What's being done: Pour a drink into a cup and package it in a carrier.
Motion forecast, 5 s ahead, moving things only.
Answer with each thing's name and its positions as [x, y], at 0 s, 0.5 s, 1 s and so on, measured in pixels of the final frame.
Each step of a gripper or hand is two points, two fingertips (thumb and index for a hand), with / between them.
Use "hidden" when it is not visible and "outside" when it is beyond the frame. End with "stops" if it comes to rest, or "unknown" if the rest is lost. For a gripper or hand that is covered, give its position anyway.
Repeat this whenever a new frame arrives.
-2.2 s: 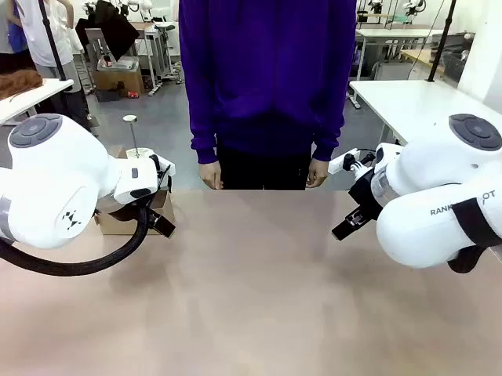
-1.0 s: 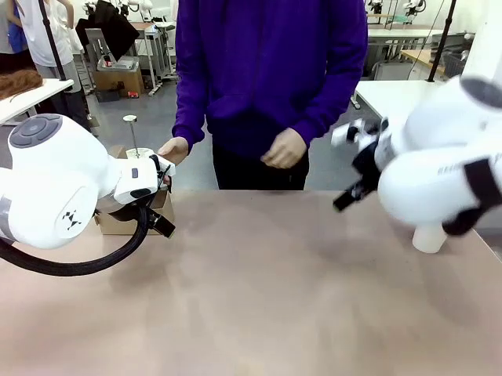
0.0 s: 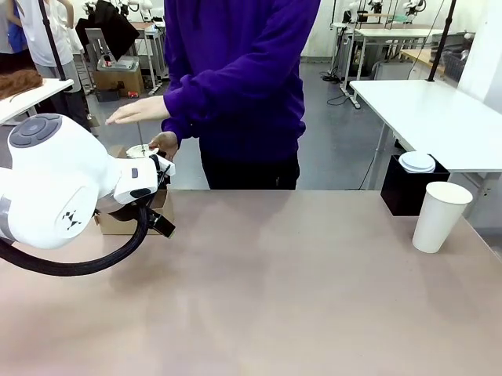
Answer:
glass French press: [147, 173] [147, 173] [147, 173] [147, 174] [147, 174] [147, 175] [148, 176] [149, 176] [155, 169] [170, 136] [182, 89]
white paper cup: [439, 217] [439, 217] [439, 217] [439, 217] [439, 217] [439, 217] [437, 216] [432, 214] [428, 213] stops
hand on the left: [150, 146]/[157, 156] [149, 145]/[157, 156] [149, 145]/[157, 156] [150, 146]/[158, 156] [150, 146]/[158, 157] [152, 147]/[159, 157] [154, 148]/[160, 158] [155, 148]/[160, 158] [160, 143]/[163, 154] [174, 110]/[173, 122] [185, 63]/[181, 74]
hand on the right: [128, 118]/[106, 122] [126, 123]/[103, 126] [126, 125]/[104, 131] [127, 125]/[107, 137] [129, 125]/[111, 143] [131, 129]/[118, 144] [131, 134]/[121, 145] [132, 138]/[123, 146] [139, 132]/[127, 143] [153, 99]/[138, 110] [176, 51]/[161, 48]
robot's right gripper: outside outside outside outside [496, 200]/outside [467, 211]/[472, 230] [454, 207]/[455, 224] [442, 205]/[440, 221] [428, 204]/[425, 219] [418, 203]/[416, 215] [418, 203]/[416, 215]

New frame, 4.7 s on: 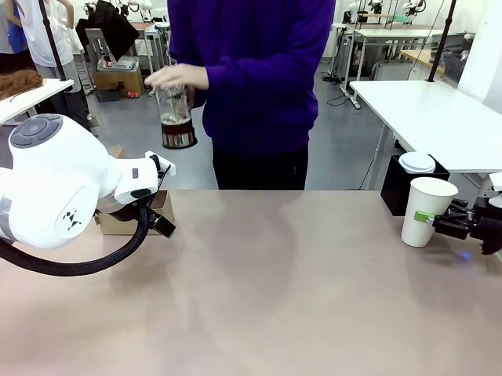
glass French press: [175, 114] [187, 72] [179, 86] [195, 98] [238, 102] [272, 115] [280, 129] [279, 131] [279, 130] [281, 128] [285, 127]
white paper cup: [427, 211] [427, 210] [400, 175] [319, 165] [308, 171] stops
hand on the left: [182, 86]/[180, 97] [187, 47]/[181, 59] [169, 59]/[166, 71] [180, 70]/[180, 85] [224, 72]/[224, 87] [259, 88]/[259, 101] [276, 99]/[271, 111] [285, 103]/[275, 113] [292, 103]/[281, 111] [298, 102]/[286, 109] [303, 100]/[293, 107]
hand on the right: [159, 78]/[145, 81] [187, 34]/[172, 25] [182, 47]/[165, 37] [201, 58]/[184, 50] [233, 50]/[235, 59] [265, 67]/[279, 77] [280, 83]/[298, 98] [286, 89]/[303, 107] [290, 92]/[308, 111] [293, 92]/[312, 113] [296, 92]/[317, 117]
robot's right gripper: [418, 203]/[416, 215] [418, 200]/[416, 212] [387, 164]/[384, 178] [317, 158]/[310, 169] [305, 164]/[296, 173] stops

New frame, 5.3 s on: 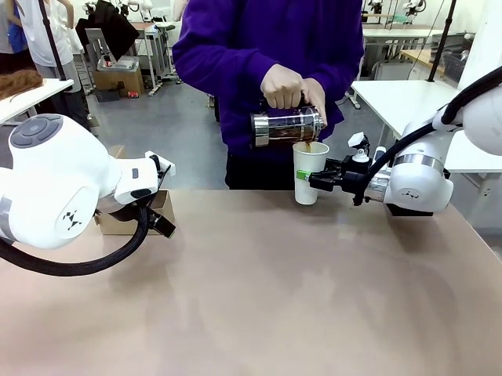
glass French press: [287, 126] [286, 127] [277, 138] [264, 146] [188, 158] [168, 166] [148, 174] stops
hand on the left: [307, 99]/[296, 106] [307, 99]/[299, 107] [279, 108]/[272, 118] [248, 121]/[248, 134] [184, 133]/[180, 146] [171, 145]/[171, 156] [158, 156]/[162, 165] [204, 178]/[201, 185] [255, 181]/[259, 186] [272, 174]/[275, 182] [284, 167]/[288, 183]
hand on the right: [298, 92]/[319, 119] [298, 94]/[318, 120] [281, 92]/[300, 111] [246, 96]/[260, 109] [187, 114]/[177, 125] [201, 127]/[197, 138] [215, 141]/[218, 150] [306, 148]/[312, 157] [395, 132]/[414, 125] [411, 132]/[427, 140] [381, 124]/[390, 137]

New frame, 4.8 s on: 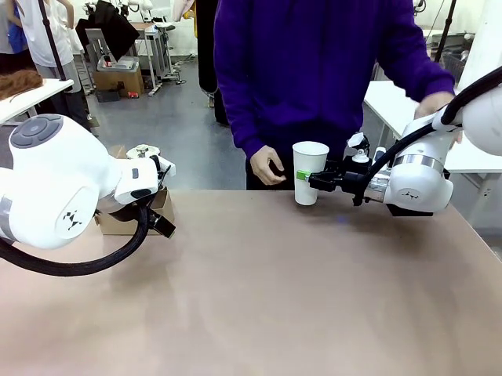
white paper cup: [309, 172] [309, 172] [309, 172] [309, 172] [309, 172] [308, 175] [308, 175] [308, 175] [308, 175] [310, 171] [318, 154]
white plastic lid: hidden [329, 121] [311, 146] [312, 148] [313, 149] [315, 151] [314, 151] [314, 150] [314, 150] [315, 147] [323, 128]
hand on the left: [282, 169]/[285, 179] [287, 164]/[294, 190] [294, 160]/[294, 190] [295, 159]/[296, 191] [296, 158]/[300, 196] [296, 160]/[300, 196] [281, 159]/[288, 184] [245, 175]/[245, 184] [214, 185]/[211, 189] [195, 173]/[199, 180] [160, 151]/[165, 158]
hand on the right: [421, 132]/[435, 149] [321, 112]/[323, 119] [298, 139]/[300, 152] [291, 148]/[300, 154] [286, 150]/[300, 157] [294, 150]/[299, 160] [312, 131]/[326, 149] [337, 150]/[345, 157] [328, 158]/[330, 165] [328, 167]/[327, 176] [317, 160]/[317, 168]
robot's right gripper: [306, 166]/[297, 174] [306, 166]/[297, 174] [306, 166]/[297, 174] [306, 165]/[297, 174] [306, 166]/[297, 174] [306, 168]/[297, 176] [306, 167]/[297, 175] [306, 167]/[297, 175] [306, 167]/[297, 175] [306, 167]/[297, 175] [312, 150]/[304, 159]

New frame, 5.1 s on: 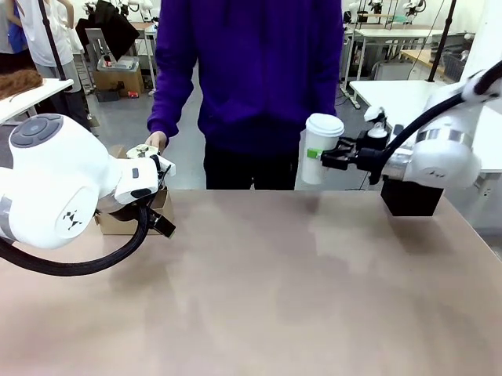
glass French press: [148, 174] [174, 169] [257, 151] hidden hidden hidden [437, 78] [439, 79] hidden hidden hidden
white paper cup: [320, 150] [355, 115] [372, 106] stops
white plastic lid: [325, 124] [363, 81] [381, 67] stops
hand on the left: [153, 146]/[158, 154] [165, 142]/[172, 148] [244, 131]/[242, 143] outside outside outside [433, 66]/[431, 76] [433, 70]/[431, 79] [433, 75]/[431, 83] [433, 78]/[431, 85] outside
hand on the right: [315, 158]/[315, 167] [290, 163]/[293, 168] [281, 150]/[282, 154] outside outside outside outside outside outside outside outside
robot's left gripper: [171, 235]/[145, 217] [171, 234]/[145, 217] [171, 235]/[145, 217] [171, 235]/[145, 217] [171, 235]/[145, 217] [171, 235]/[145, 217] [168, 225]/[141, 209] [147, 176]/[111, 165] [128, 147]/[88, 144] [139, 153]/[101, 154] [141, 154]/[103, 154]
robot's right gripper: [316, 142]/[308, 152] [357, 101]/[347, 112] [365, 96]/[355, 106] stops

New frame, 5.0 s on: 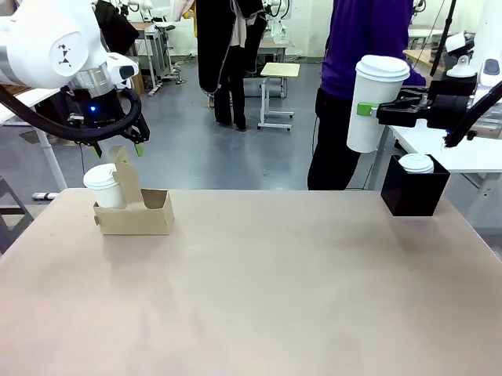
brown cardboard cup carrier: [133, 204] [133, 204] [133, 204] [133, 204] [133, 204] [132, 204] [135, 201] [156, 194] [203, 230] [232, 269] [234, 271]
white paper cup with lid: [109, 196] [109, 196] [109, 196] [109, 196] [109, 196] [108, 196] [111, 193] [129, 185] [175, 217] [205, 257] [208, 259]
hand on the left: outside outside outside outside [269, 105]/[267, 108] [238, 107]/[235, 110] [233, 112]/[230, 115] [227, 116]/[224, 119] [222, 122]/[219, 125] outside outside
hand on the right: outside outside outside outside [336, 109]/[338, 113] [311, 109]/[313, 113] [303, 117]/[305, 120] [299, 129]/[299, 133] [299, 132]/[299, 137] [292, 137]/[294, 141] [297, 143]/[297, 147]
robot's left gripper: [141, 154]/[103, 154] [141, 155]/[103, 155] [140, 159]/[109, 159] [132, 158]/[125, 158] [126, 159]/[122, 159] [123, 160]/[122, 160] [126, 157]/[125, 157] [145, 135]/[144, 135] [198, 172]/[197, 172] [236, 216]/[235, 216] [245, 223]/[244, 223]

